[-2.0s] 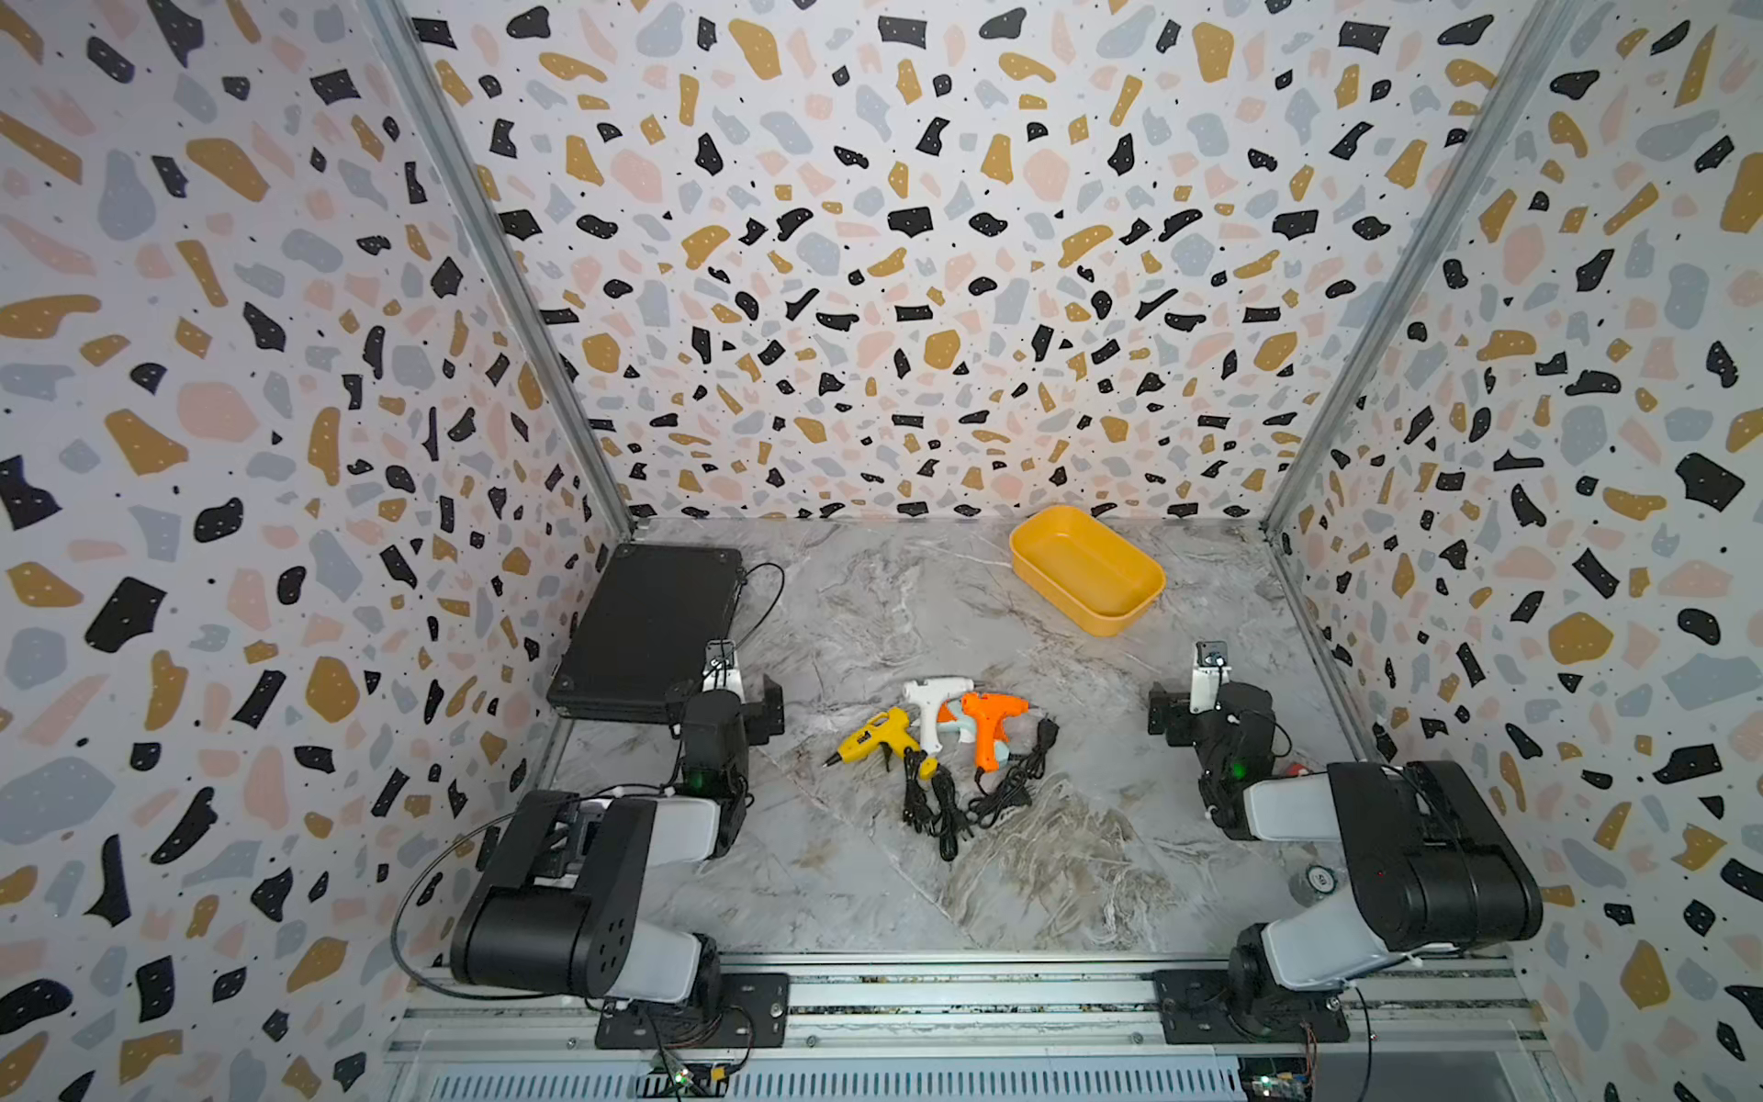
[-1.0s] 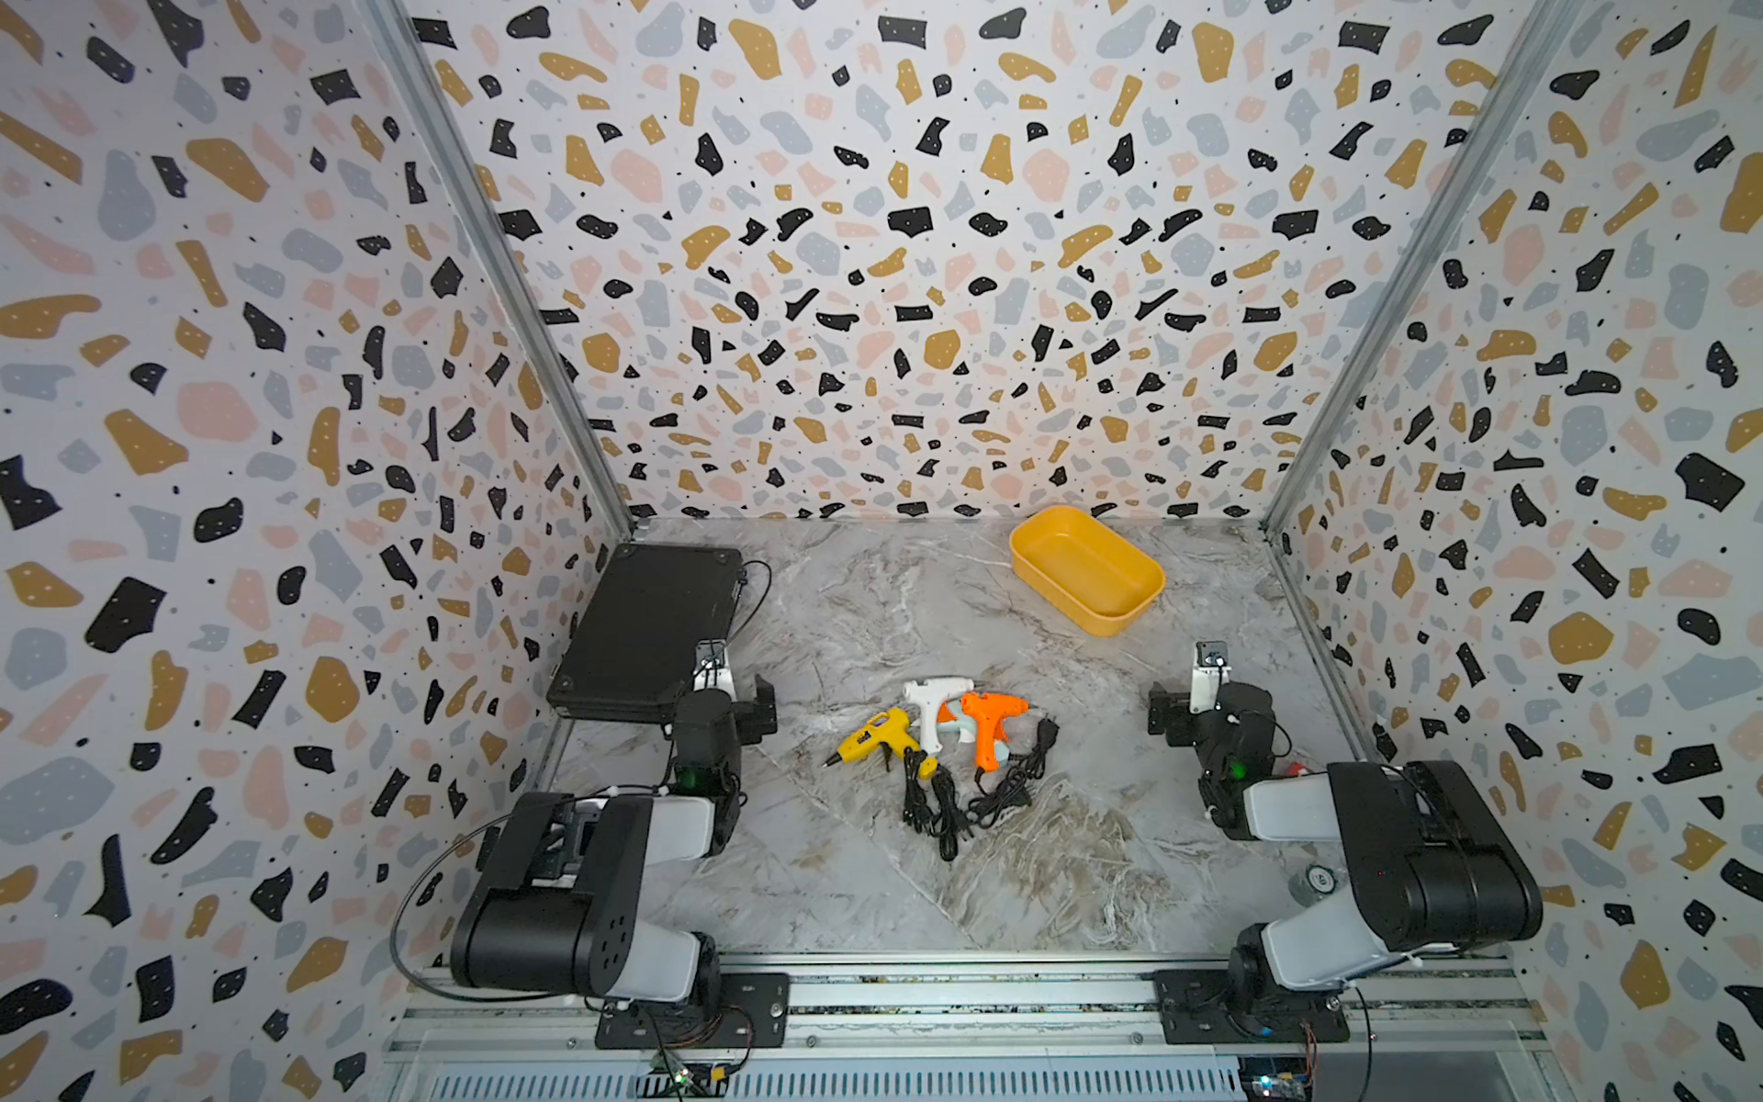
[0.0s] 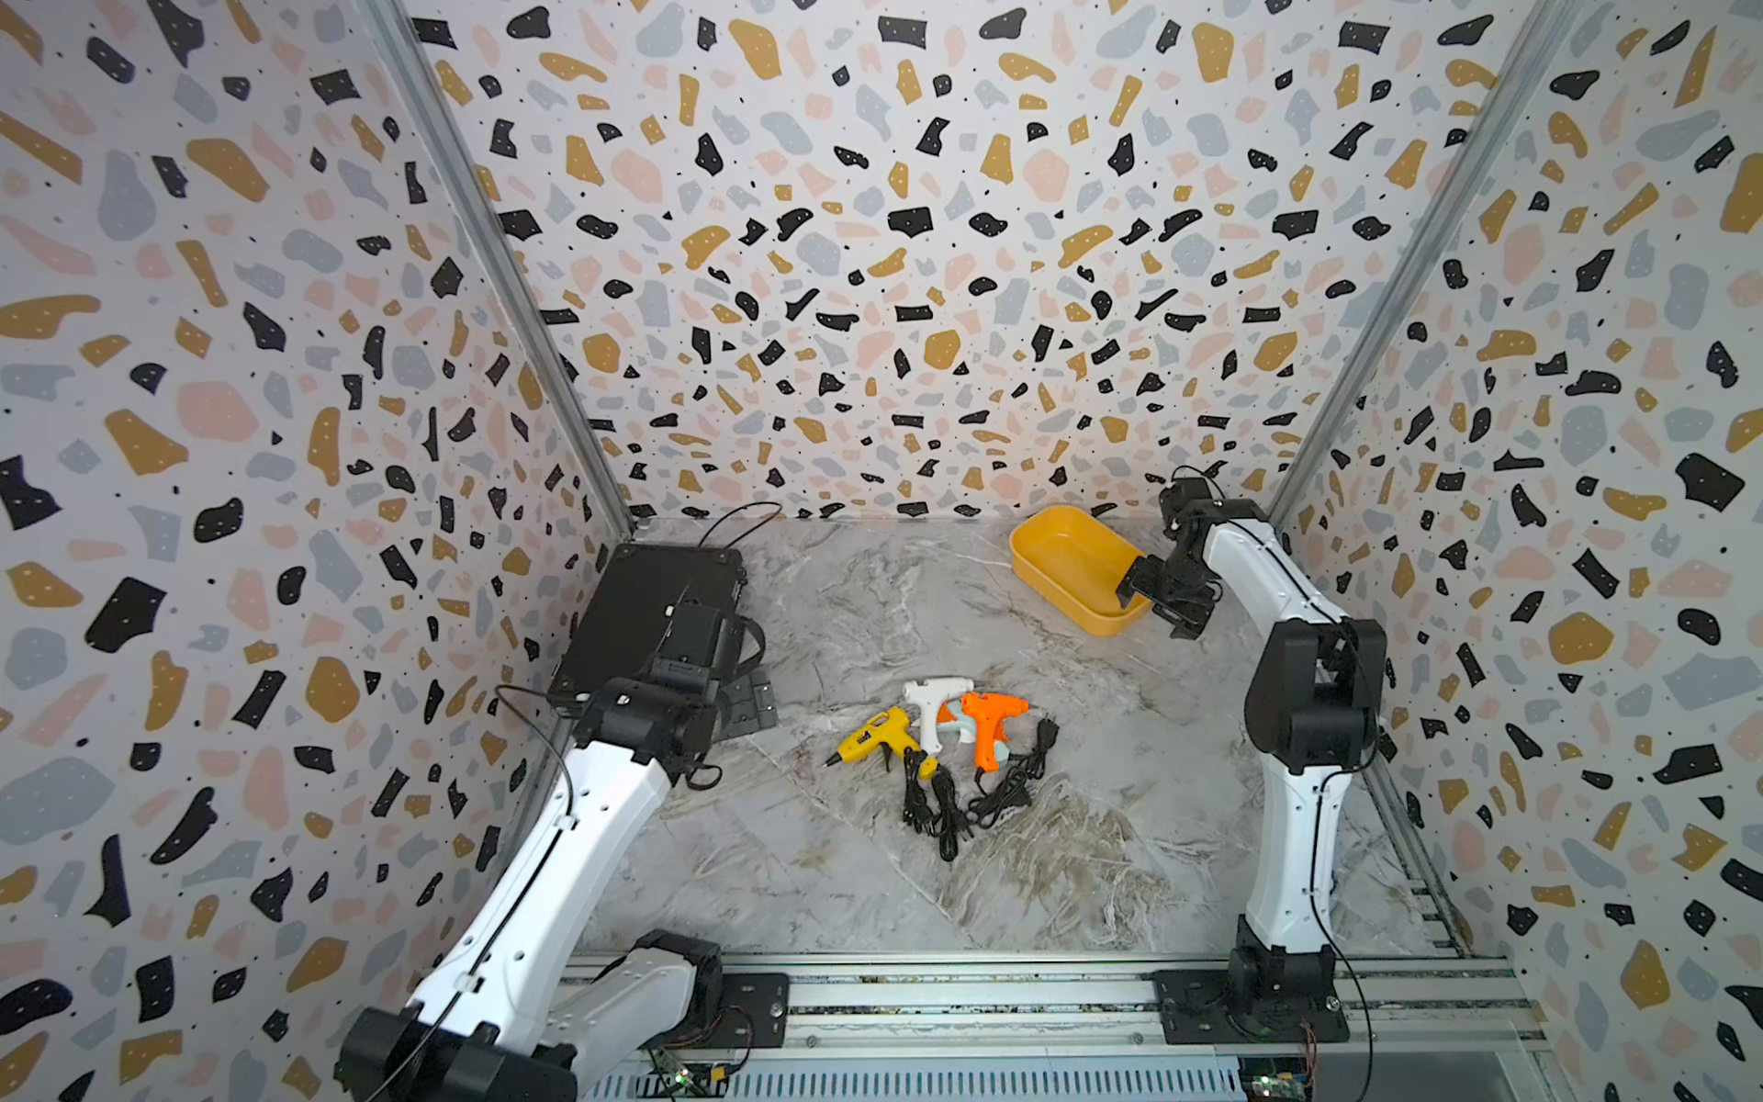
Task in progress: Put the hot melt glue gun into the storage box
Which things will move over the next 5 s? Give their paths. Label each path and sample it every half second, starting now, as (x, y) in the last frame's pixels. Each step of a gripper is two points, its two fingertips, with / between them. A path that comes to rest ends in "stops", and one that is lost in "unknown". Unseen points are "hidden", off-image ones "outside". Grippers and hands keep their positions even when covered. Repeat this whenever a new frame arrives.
yellow storage box: (1085, 568) (1073, 571) (1035, 581) (967, 612) stops
orange glue gun: (986, 725) (986, 725) (986, 725) (986, 725) (986, 725) (986, 726) (987, 728) (989, 730) (1031, 629) (953, 548) (934, 566)
robot's left gripper: (675, 717)/(754, 698) (678, 738)/(745, 723) (698, 738)/(718, 733) (703, 749)/(722, 744) (702, 760)/(726, 753) (704, 774)/(736, 765) (706, 779)/(736, 771) (716, 780)/(745, 773) (721, 781)/(750, 775) (713, 771)/(744, 765) (692, 774)/(723, 767)
robot's right gripper: (1126, 605)/(1173, 633) (1115, 611)/(1147, 635) (1100, 622)/(1104, 624) (1040, 634)/(1044, 635) (1033, 624)/(1063, 626) (983, 720)/(1027, 715) (976, 741)/(1010, 737) (988, 752)/(1003, 750) (1050, 668)/(1066, 662) (969, 583)/(974, 567) (965, 584)/(967, 570)

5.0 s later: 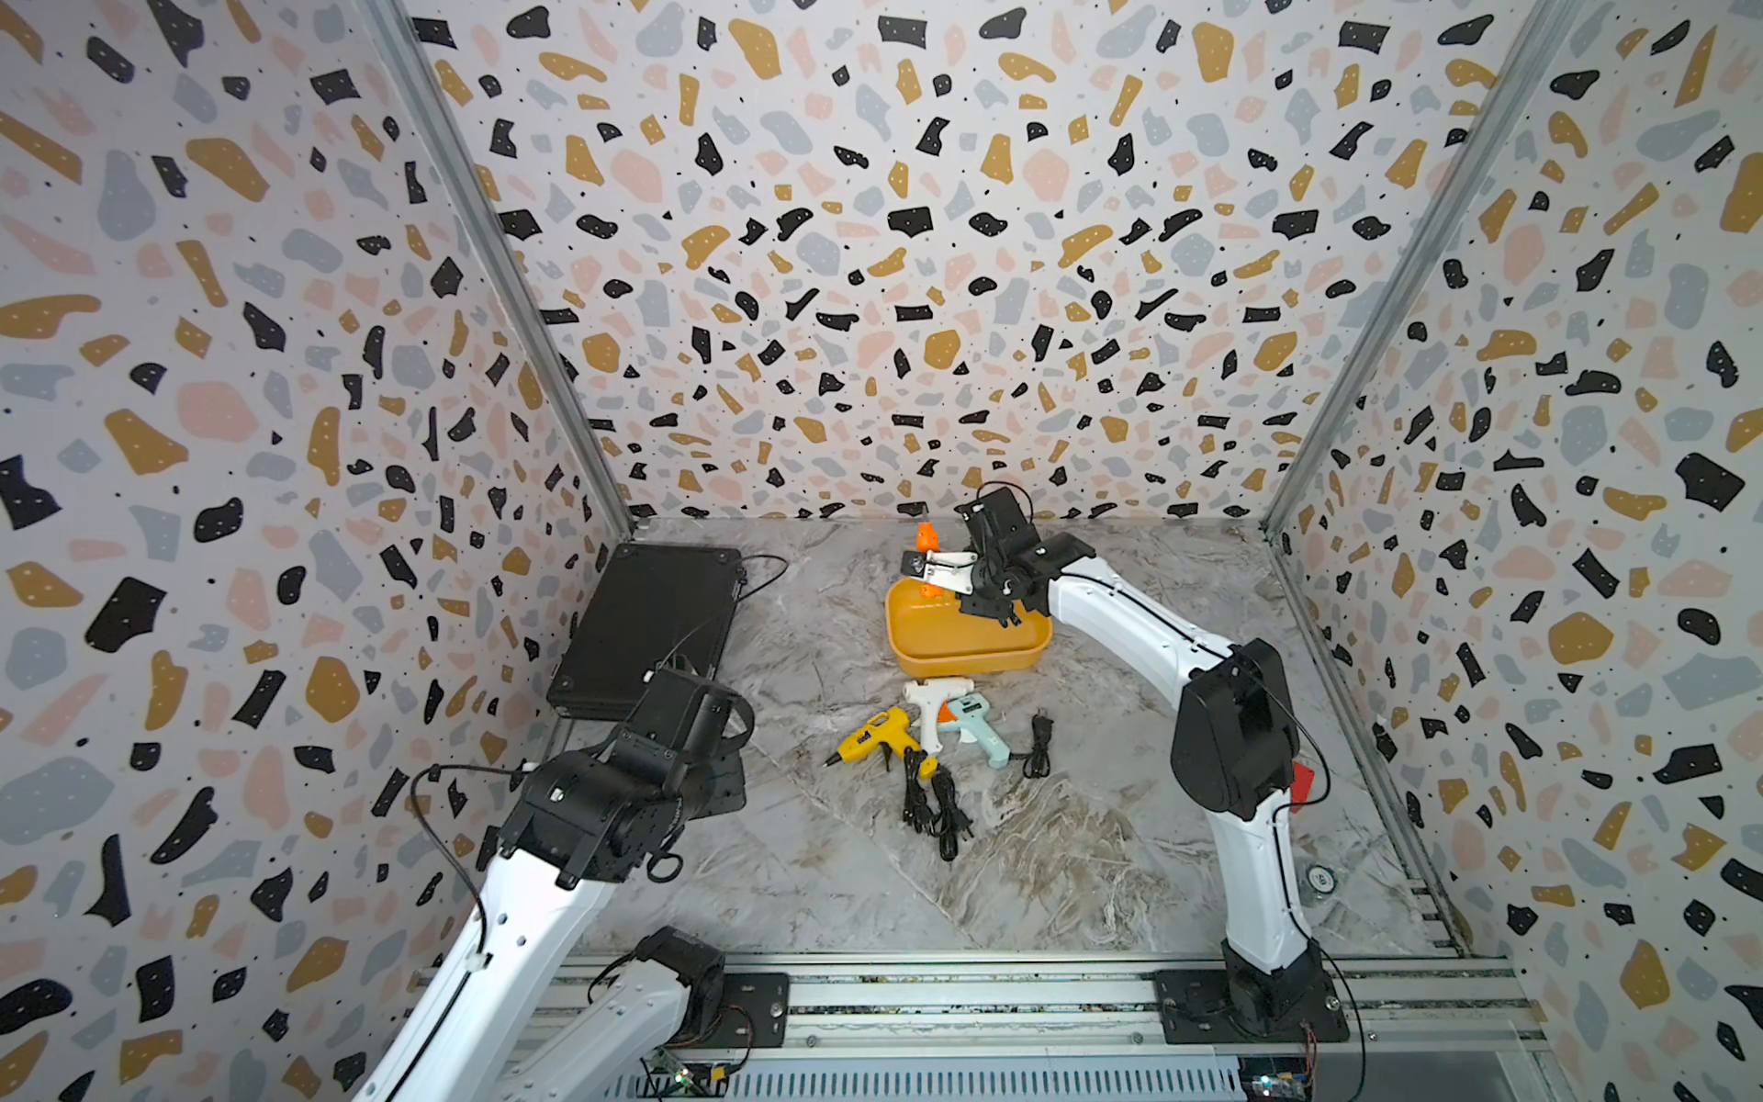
orange glue gun: (934, 565) (937, 579) (943, 631) (954, 642) (956, 642) hidden (956, 642) hidden hidden (956, 642) (956, 642)
white glue gun: (937, 708) (936, 708) (934, 713) (934, 714) (934, 714) (934, 714) hidden hidden (937, 716) (934, 621) (937, 585)
robot's left gripper: (693, 774)/(724, 768) (695, 767)/(726, 761) (690, 767)/(726, 760) (679, 773)/(719, 765) (691, 784)/(730, 776) (702, 805)/(743, 795) (689, 820)/(733, 811) (690, 818)/(732, 811) (692, 815)/(729, 809) (695, 811)/(732, 805) (702, 788)/(739, 783)
robot's right gripper: (963, 587)/(965, 573) (962, 608)/(965, 595) (967, 659)/(971, 642) (953, 633)/(963, 591) (955, 567)/(991, 550) (941, 728)/(980, 725) (911, 747)/(950, 747) (910, 736)/(942, 737) (928, 739)/(944, 738) (955, 669)/(972, 661) (944, 581)/(950, 564)

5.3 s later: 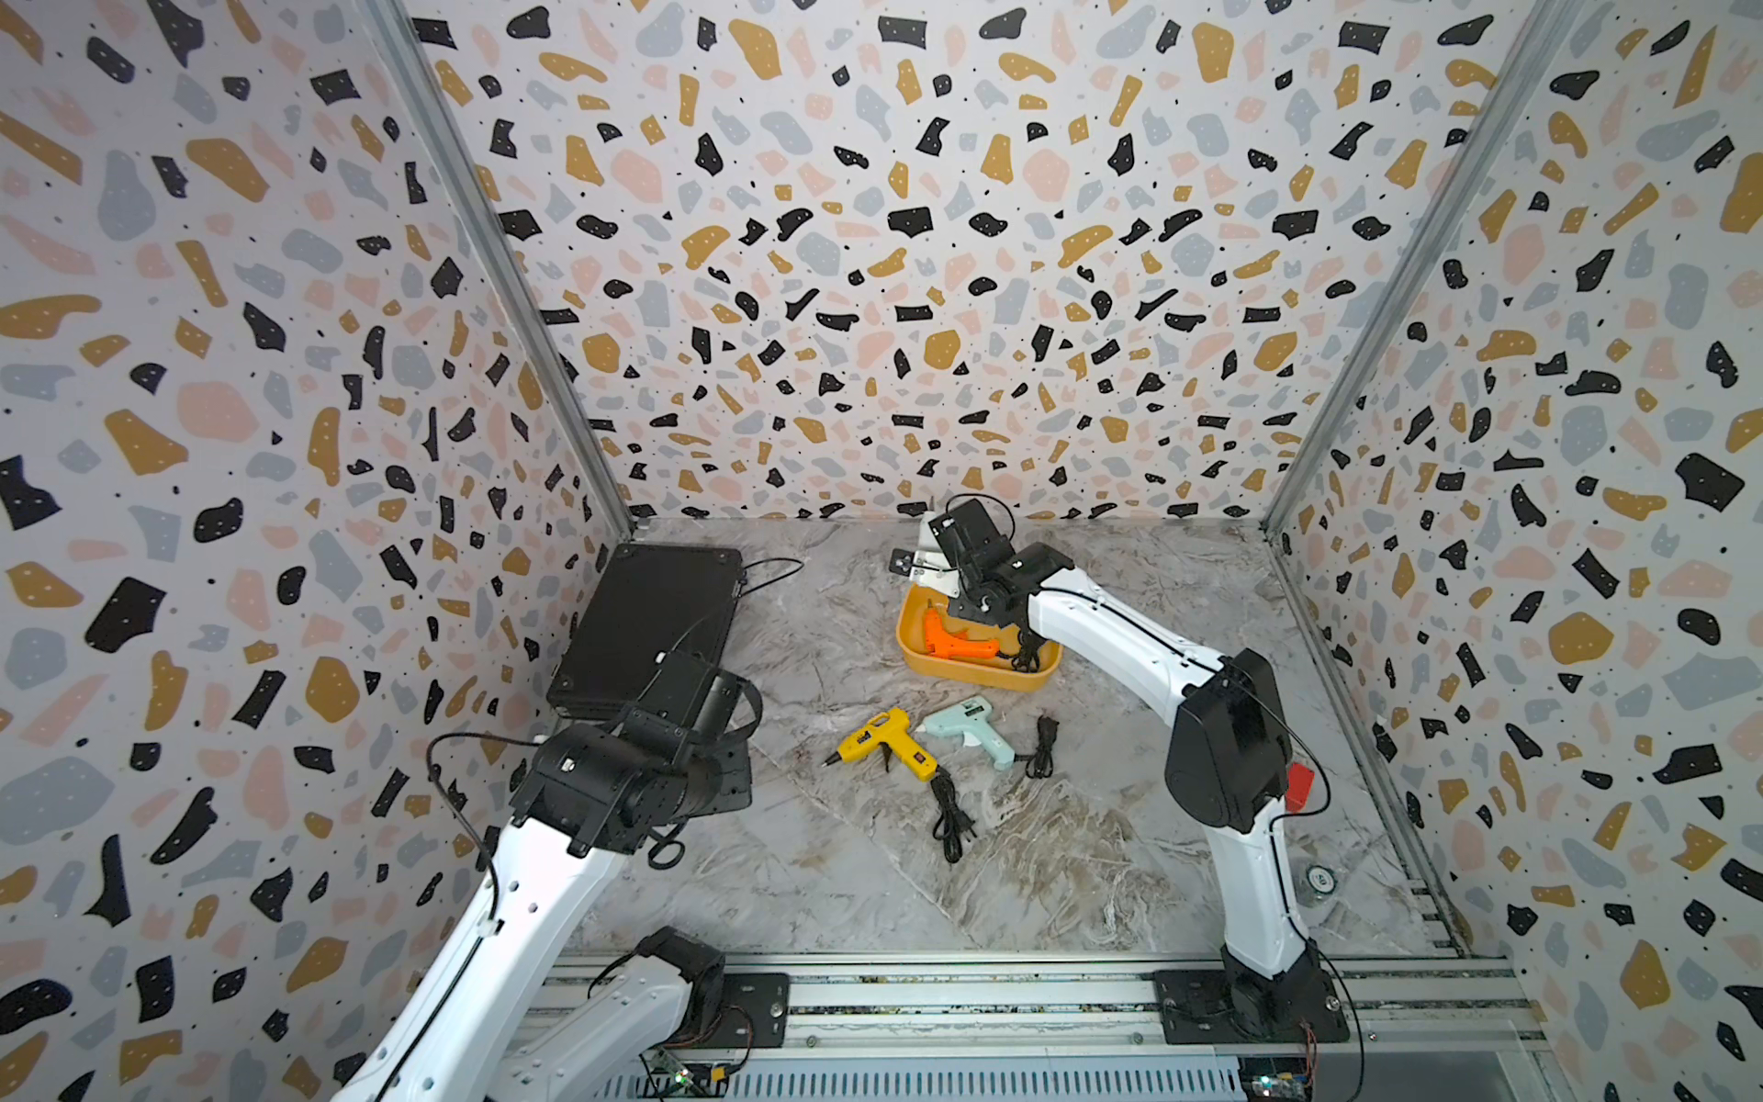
orange glue gun: (956, 642) (965, 647) (974, 651) (982, 654) stops
white glue gun: (939, 570) (945, 613) (949, 642) (952, 649) stops
robot's left gripper: (699, 779)/(736, 774) (698, 776)/(736, 770) (702, 772)/(739, 768) (698, 772)/(740, 768) (698, 769)/(740, 766) (698, 769)/(742, 766) (704, 770)/(749, 767) (796, 764)/(835, 763) (892, 752)/(928, 750) (910, 737)/(946, 730) (873, 690)/(909, 692)
robot's right gripper: (968, 582)/(972, 567) (971, 619)/(975, 604) (978, 663)/(980, 648) (980, 666)/(982, 652) (982, 670)/(986, 651) (976, 670)/(987, 624) (973, 573)/(1018, 523) (1057, 683)/(1114, 655) (1105, 746)/(1165, 720) (1114, 759)/(1172, 730) (1117, 764)/(1174, 734)

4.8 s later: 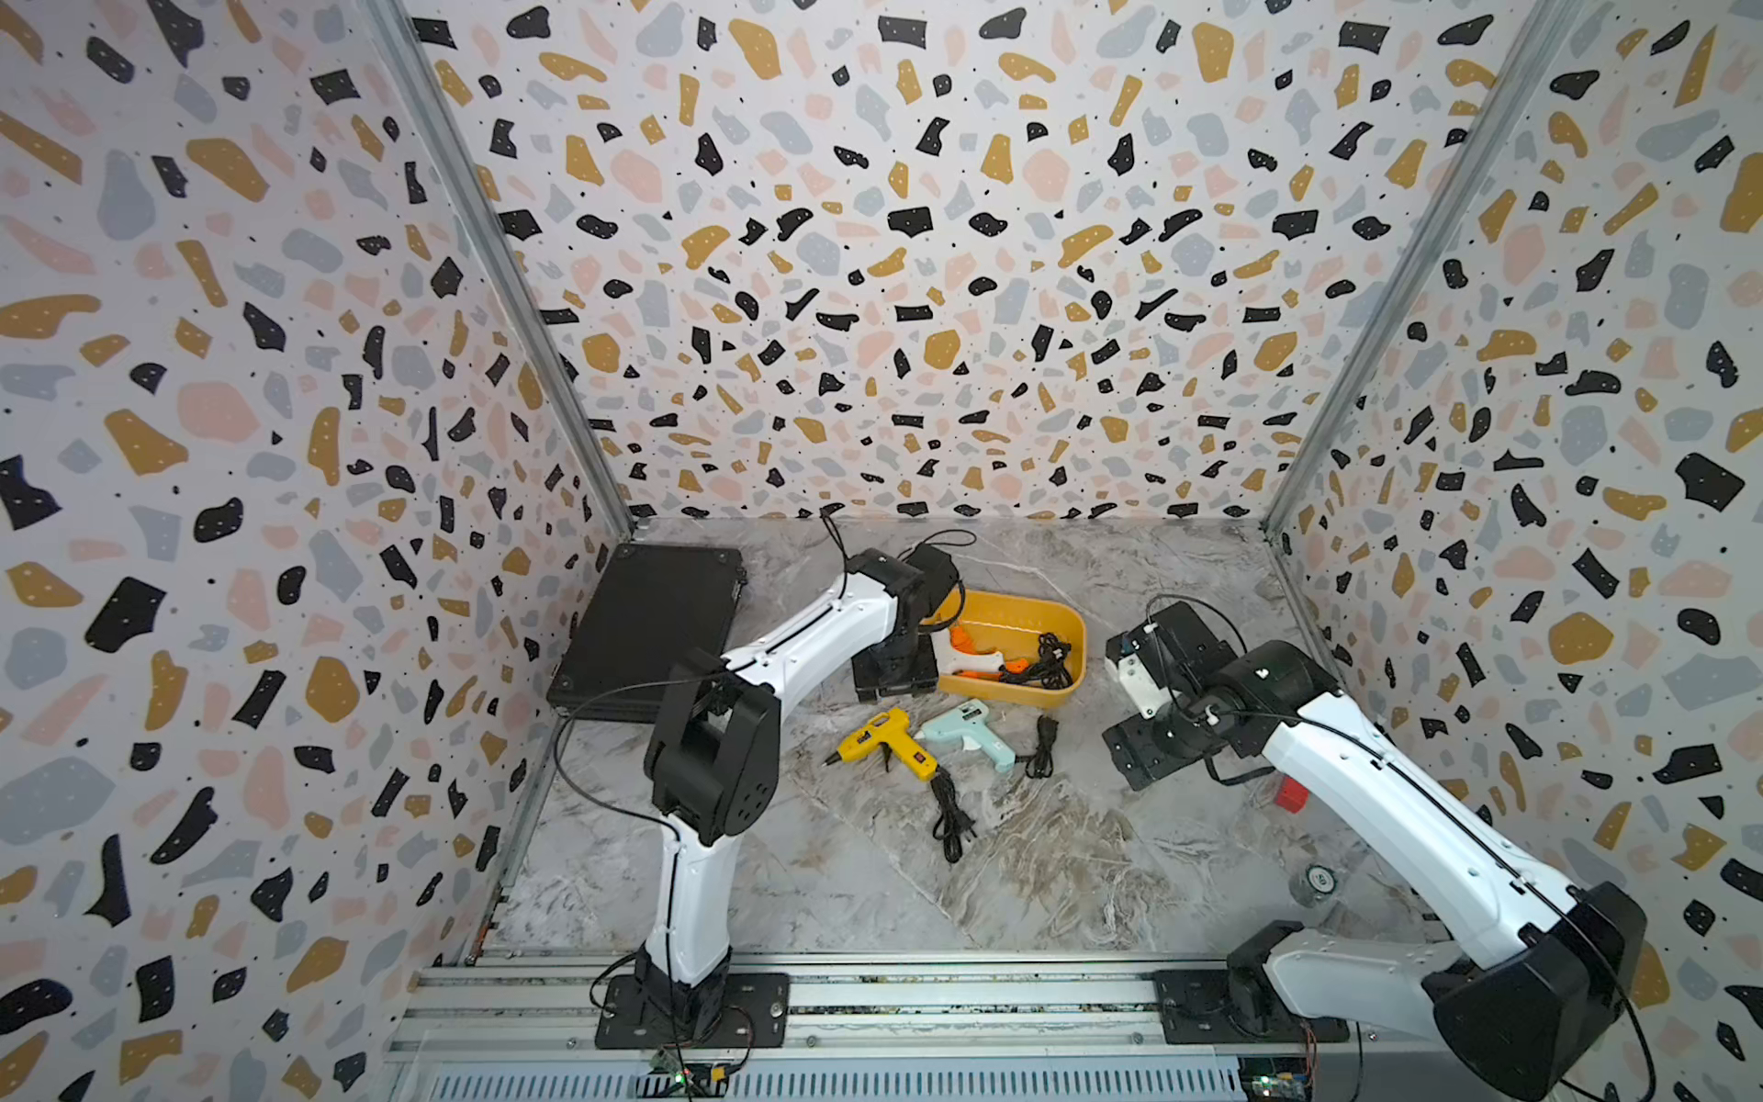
robot's left gripper: (878, 701)/(916, 696) (866, 691)/(899, 702) (877, 704)/(910, 716) (886, 707)/(915, 719) (886, 725)/(908, 736) (865, 724)/(896, 739) (867, 699)/(896, 706) (833, 705)/(866, 703) (816, 717)/(850, 714) (808, 719)/(842, 716) (822, 685)/(869, 681)
robot's right gripper: (1117, 763)/(1175, 734) (1114, 766)/(1169, 736) (1104, 764)/(1158, 734) (1101, 767)/(1154, 738) (1100, 767)/(1154, 738) (1099, 767)/(1153, 739) (1071, 748)/(1099, 736) (1006, 772)/(1028, 758) (986, 763)/(1016, 744) (990, 768)/(1002, 761) (986, 786)/(994, 782)

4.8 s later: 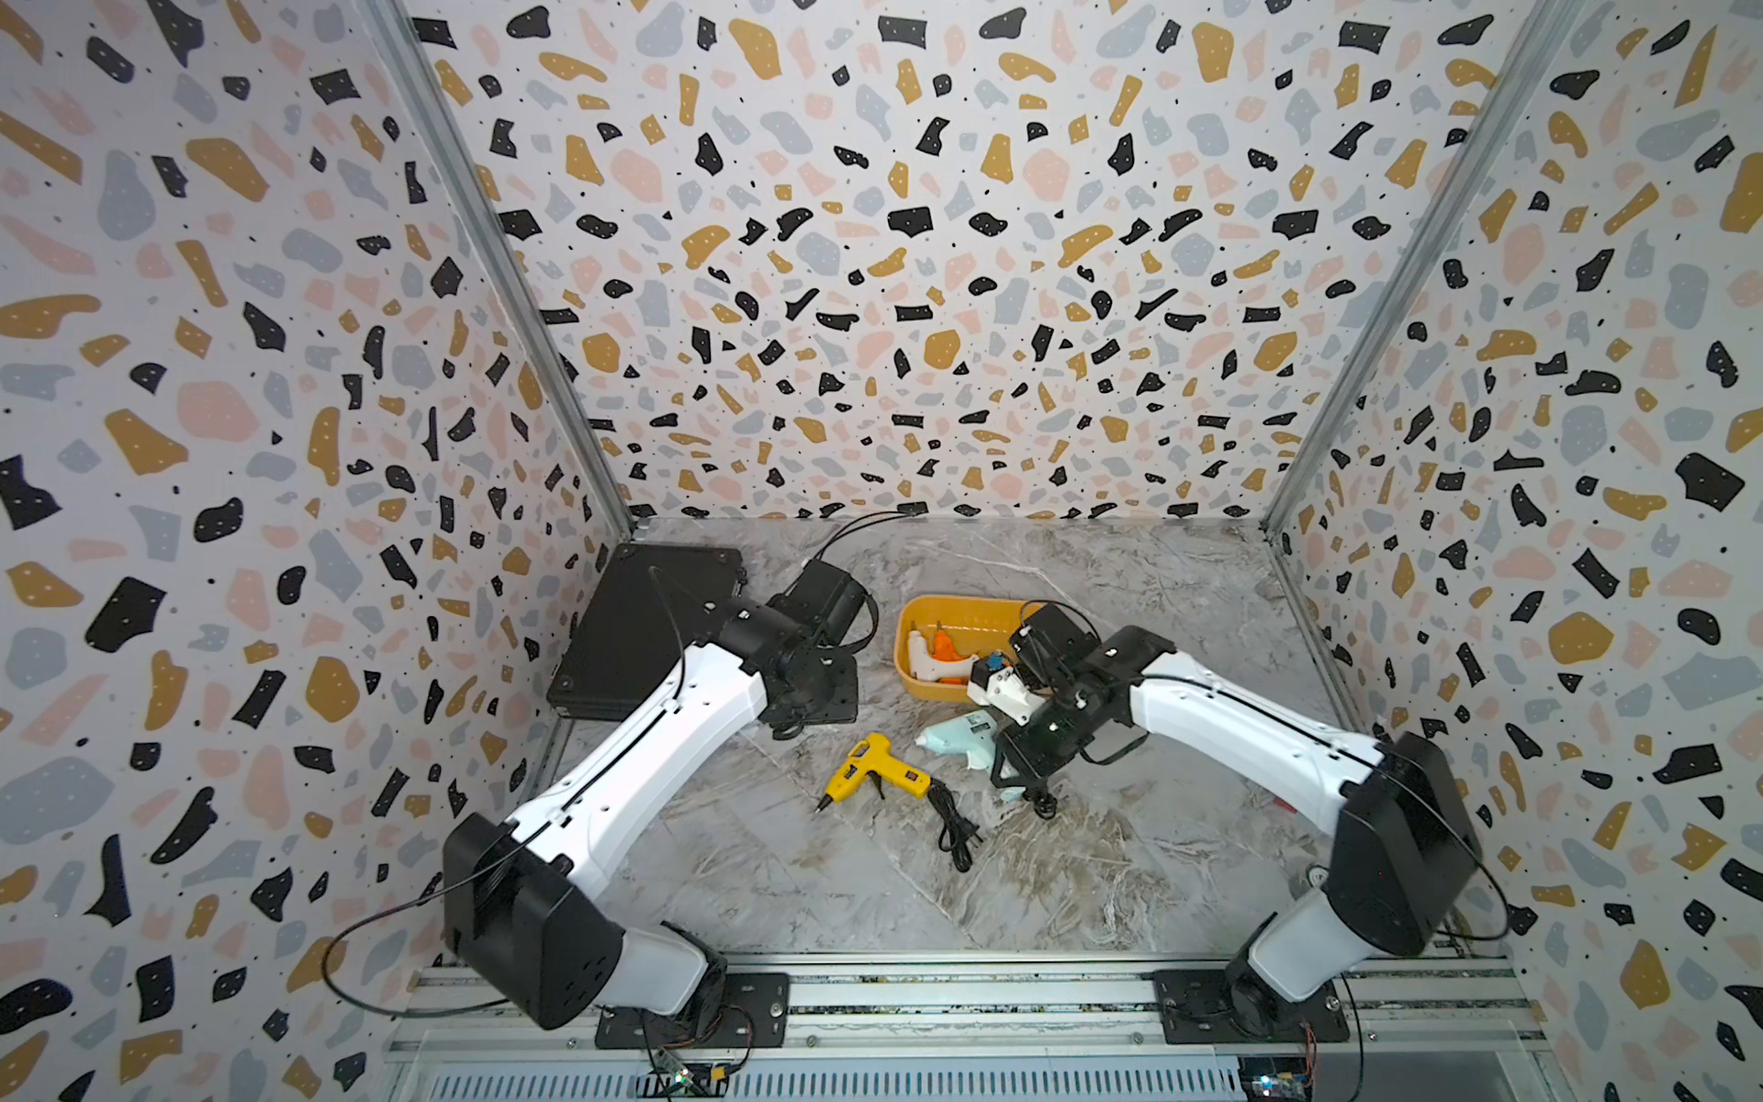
mint green glue gun: (970, 747) (950, 727) (937, 708) (920, 685) (917, 682) (917, 685) (914, 689) (907, 673) (922, 625) (942, 607) (954, 620)
robot's left gripper: (804, 710)/(844, 707) (852, 675)/(905, 672) (864, 681)/(927, 683) (874, 659)/(936, 670) (880, 623)/(936, 638) (894, 622)/(941, 638) (907, 622)/(934, 631) (878, 615)/(907, 621) (897, 559)/(926, 558) (901, 595)/(925, 586) (921, 608)/(942, 595)
robot's right gripper: (995, 783)/(1007, 775) (966, 764)/(970, 770) (944, 736)/(946, 746) (928, 704)/(926, 716) (924, 708)/(922, 720) (925, 706)/(922, 718) (922, 709)/(920, 721) (941, 694)/(940, 729) (1038, 742)/(1088, 733) (1098, 815)/(1154, 793) (1096, 819)/(1151, 798)

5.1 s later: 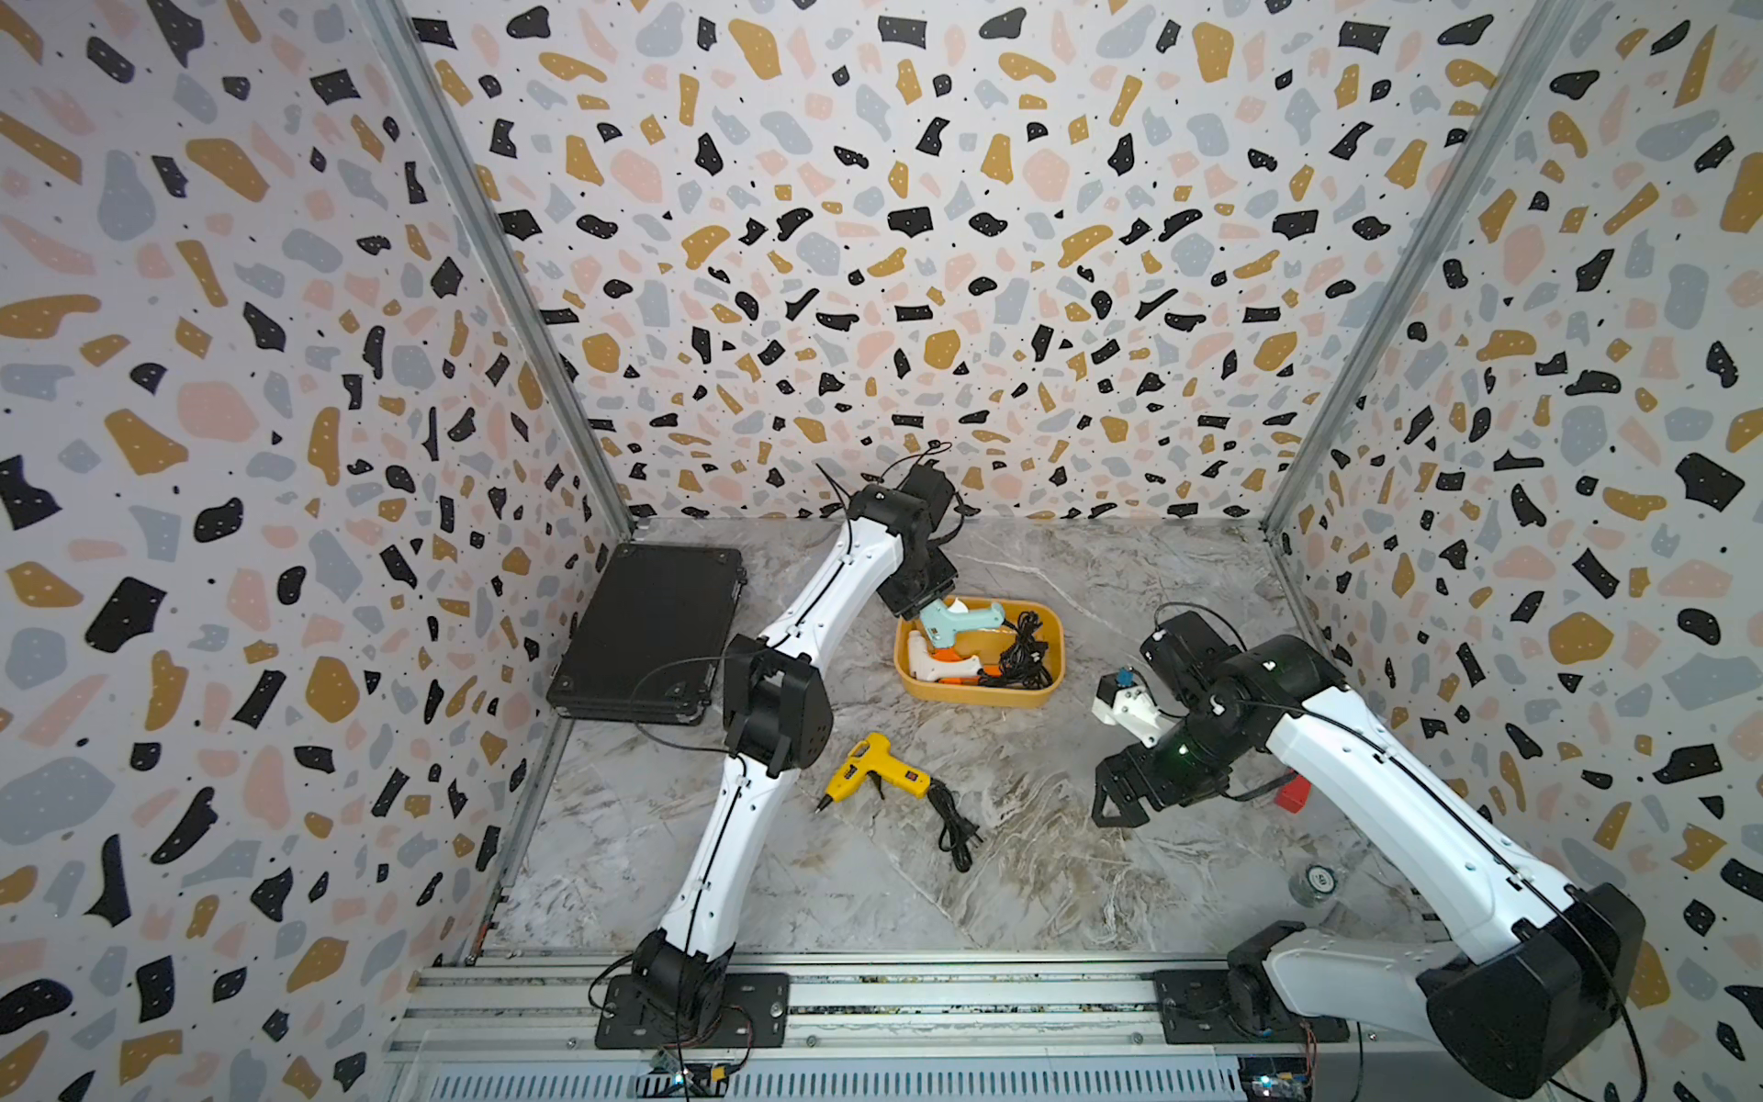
robot's left gripper: (923, 614)/(944, 600) (930, 636)/(951, 623) (934, 644)/(954, 631) (927, 653)/(957, 636) (923, 655)/(962, 634) (928, 655)/(960, 639) (863, 598)/(909, 583) (725, 742)/(775, 722) (670, 820)/(723, 795) (640, 846)/(699, 826) (640, 828)/(701, 814)
robot's right gripper: (1095, 822)/(1150, 801) (1097, 842)/(1152, 824) (1097, 849)/(1153, 831) (1095, 849)/(1151, 832) (1092, 850)/(1148, 834) (1091, 850)/(1147, 834) (1089, 823)/(1141, 805) (1017, 781)/(1053, 750) (939, 801)/(962, 760) (897, 796)/(916, 751) (901, 794)/(917, 755)

